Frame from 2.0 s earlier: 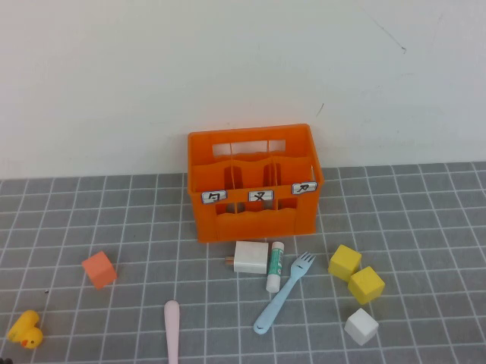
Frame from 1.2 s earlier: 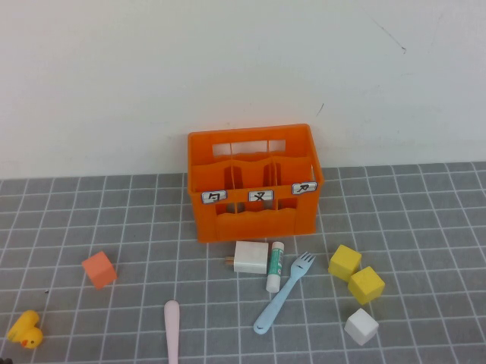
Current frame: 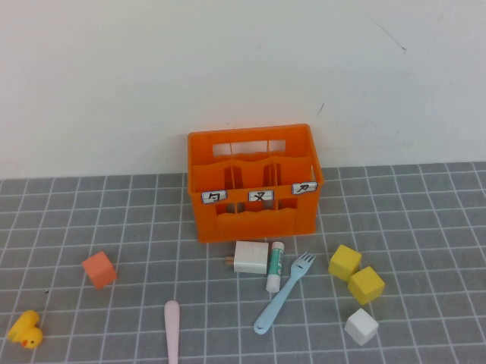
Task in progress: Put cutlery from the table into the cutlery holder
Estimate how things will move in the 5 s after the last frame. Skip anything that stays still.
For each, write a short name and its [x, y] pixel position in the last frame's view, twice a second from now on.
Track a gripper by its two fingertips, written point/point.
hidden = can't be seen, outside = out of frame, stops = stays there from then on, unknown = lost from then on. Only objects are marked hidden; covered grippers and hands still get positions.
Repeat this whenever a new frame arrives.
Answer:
pink plastic fork: [172, 351] [172, 351] [172, 351] [172, 351] [172, 351] [172, 351] [172, 351] [172, 351] [168, 350] [163, 329] [172, 232]
robot's left gripper: outside outside [30, 314]/[30, 314] outside outside [94, 361]/[94, 361] [152, 352]/[154, 352] [156, 343]/[183, 343] [161, 338]/[175, 338] [161, 319]/[171, 318] [168, 215]/[179, 215]
robot's right gripper: outside outside outside outside outside [484, 360]/[484, 360] [453, 357]/[453, 357] [449, 347]/[449, 347] [449, 344]/[449, 344] [449, 344]/[449, 344] [447, 340]/[447, 340]

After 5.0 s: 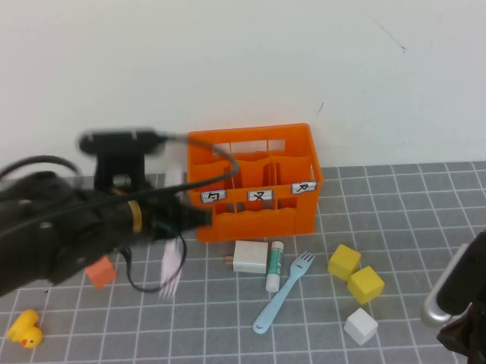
pink plastic fork: [172, 232] [230, 139] [254, 118] [256, 143] [258, 169] [259, 179] stops
blue plastic fork: [284, 293] [284, 293] [284, 293] [284, 293] [284, 293] hidden hidden hidden hidden hidden [302, 302]
robot's left gripper: [168, 215]/[179, 215] [264, 92]/[274, 95] [229, 97]/[239, 98] [242, 101]/[251, 102] [243, 117]/[259, 119] [246, 77]/[251, 79] [162, 129]/[162, 129] [31, 308]/[31, 308] outside outside outside
robot's right gripper: [447, 340]/[447, 340] [440, 342]/[440, 342] [440, 351]/[440, 351] [438, 358]/[438, 358] outside outside [394, 336]/[394, 336] [309, 319]/[309, 319] [291, 328]/[267, 309] [279, 326]/[258, 306] [285, 327]/[275, 318]

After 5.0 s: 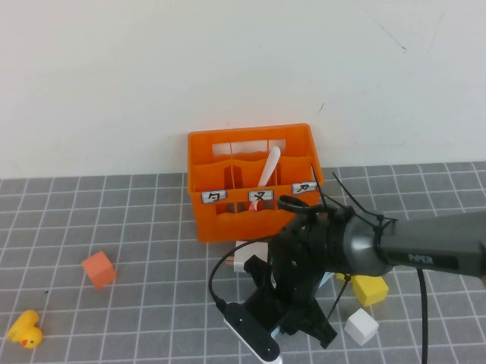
blue plastic fork: [302, 302] [302, 302] [308, 307] [291, 235] [269, 143] [243, 122] [237, 152] [235, 164] hidden [245, 178] [245, 178]
robot's right gripper: [285, 327]/[275, 318] [285, 330]/[271, 316] [282, 330]/[279, 326] [228, 287]/[226, 282] [213, 74]/[217, 68] [223, 88]/[228, 85] [225, 128]/[230, 125] [222, 137]/[226, 135] [203, 138]/[217, 125] outside outside

